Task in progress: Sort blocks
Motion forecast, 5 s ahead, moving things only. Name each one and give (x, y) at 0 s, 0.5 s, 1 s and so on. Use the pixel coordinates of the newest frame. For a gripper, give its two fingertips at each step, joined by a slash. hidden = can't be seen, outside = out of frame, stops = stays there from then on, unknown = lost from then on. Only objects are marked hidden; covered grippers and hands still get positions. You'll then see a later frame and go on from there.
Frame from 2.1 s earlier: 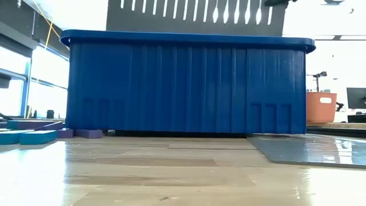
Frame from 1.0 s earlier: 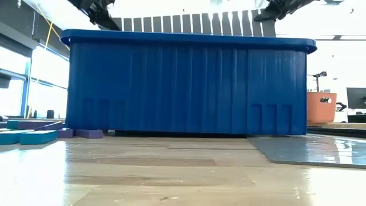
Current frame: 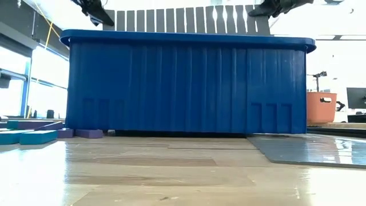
blue plastic bin: (186, 82) (186, 82) (186, 82) (186, 82) (186, 82) (185, 82) (185, 82) (184, 82) (180, 82) (180, 82) (176, 81)

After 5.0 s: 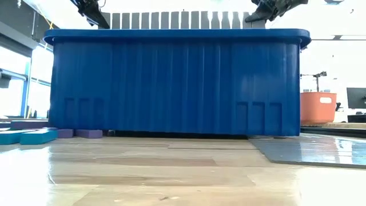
blue plastic bin: (176, 81) (177, 81) (180, 79) (181, 77) (184, 77) (187, 76) (189, 76) stops
left gripper: (110, 29)/(107, 27) (109, 26)/(106, 25) (104, 33)/(101, 32) (102, 41)/(99, 40) (101, 46)/(99, 44) (101, 50)/(98, 49) (102, 55)/(99, 54) (104, 62)/(101, 61) (107, 64)/(104, 63) (109, 66)/(106, 64) (111, 65)/(108, 64)
right gripper: (245, 21)/(248, 19) (246, 21)/(250, 20) (246, 24)/(250, 23) (254, 33)/(257, 32) (257, 41)/(260, 40) (259, 48)/(262, 47) (257, 56)/(261, 55) (251, 65)/(254, 64) (250, 63)/(253, 62) (248, 65)/(251, 64) (246, 67)/(250, 66)

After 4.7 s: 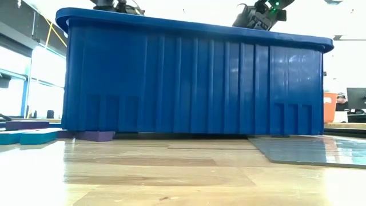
left gripper: (110, 66)/(107, 65) (112, 65)/(109, 64) (114, 64)/(111, 63) (115, 62)/(112, 61) (114, 61)/(111, 60) (112, 59)/(109, 58) stops
right gripper: (246, 68)/(250, 66) (246, 67)/(250, 66) (246, 67)/(250, 66) (246, 66)/(250, 65) (247, 63)/(250, 62) (248, 59)/(251, 58) stops

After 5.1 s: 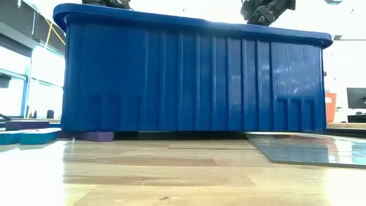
blue plastic bin: (189, 74) (181, 73) (185, 74) (197, 73) (205, 72) (213, 71) (228, 70) (224, 69) (216, 68) (208, 65) (207, 71)
gray plastic panel: (320, 149) (320, 149) (320, 149) (320, 149) (320, 149) (320, 149) (320, 149) (320, 149) (321, 150) (325, 153) (327, 155)
purple block: (94, 136) (84, 136) (82, 136) (95, 138) (105, 138) (112, 139) (123, 140) (111, 140) (96, 139) (77, 137) (67, 134)
left gripper: (110, 58)/(108, 57) (105, 58)/(102, 57) (109, 55)/(106, 54) (125, 54)/(122, 52) (135, 52)/(132, 51) (141, 51)/(138, 50) (152, 49)/(149, 48) (141, 49)/(138, 48) (127, 49)/(124, 48) (112, 50)/(109, 49) (112, 54)/(109, 53)
right gripper: (248, 58)/(252, 57) (248, 58)/(251, 57) (249, 59)/(252, 58) (253, 58)/(256, 57) (255, 58)/(258, 57) (257, 57)/(261, 56) (264, 55)/(268, 54) (267, 53)/(270, 52) (270, 51)/(274, 50) (273, 48)/(277, 47) (269, 51)/(272, 49)

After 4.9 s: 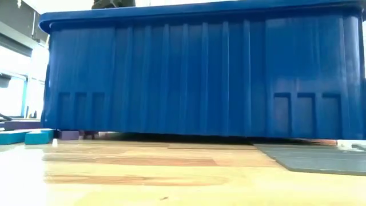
left gripper: (112, 54)/(109, 53) (113, 55)/(110, 53) (115, 55)/(112, 54) (116, 55)/(113, 53) (116, 47)/(113, 46) (117, 35)/(114, 34) (121, 22)/(118, 21) (122, 18)/(119, 17) (123, 12)/(121, 11) (125, 5)/(122, 3) outside
right gripper: (269, 50)/(272, 49) (269, 52)/(272, 50) (269, 53)/(272, 52) (270, 52)/(273, 51) (274, 44)/(278, 43) (277, 35)/(280, 34) (278, 26)/(281, 25) (279, 29)/(282, 27) (279, 29)/(283, 28) (279, 23)/(283, 21) (280, 23)/(284, 22)

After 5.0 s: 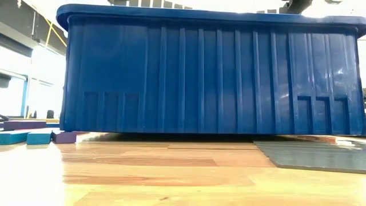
purple block: (64, 137) (63, 137) (62, 137) (61, 138) (61, 138) (61, 138) (60, 138) (53, 138) (51, 138) stops
teal block: (39, 136) (40, 137) (40, 137) (39, 137) (38, 137) (38, 137) (38, 137) (30, 137) (29, 137) stops
left gripper: outside outside (123, 5)/(121, 4) (124, 3)/(121, 2) (124, 2)/(121, 1) (122, 6)/(119, 5) (120, 7)/(117, 6) (117, 14)/(114, 13) (117, 17)/(114, 16) (117, 22)/(114, 21) (116, 36)/(113, 35)
right gripper: (280, 23)/(284, 22) (279, 22)/(282, 21) (278, 22)/(282, 21) (279, 22)/(282, 21) (279, 22)/(282, 21) (278, 23)/(281, 22) (277, 23)/(280, 22) (274, 29)/(278, 28) (272, 30)/(275, 29) (276, 34)/(279, 32) (280, 45)/(283, 44)

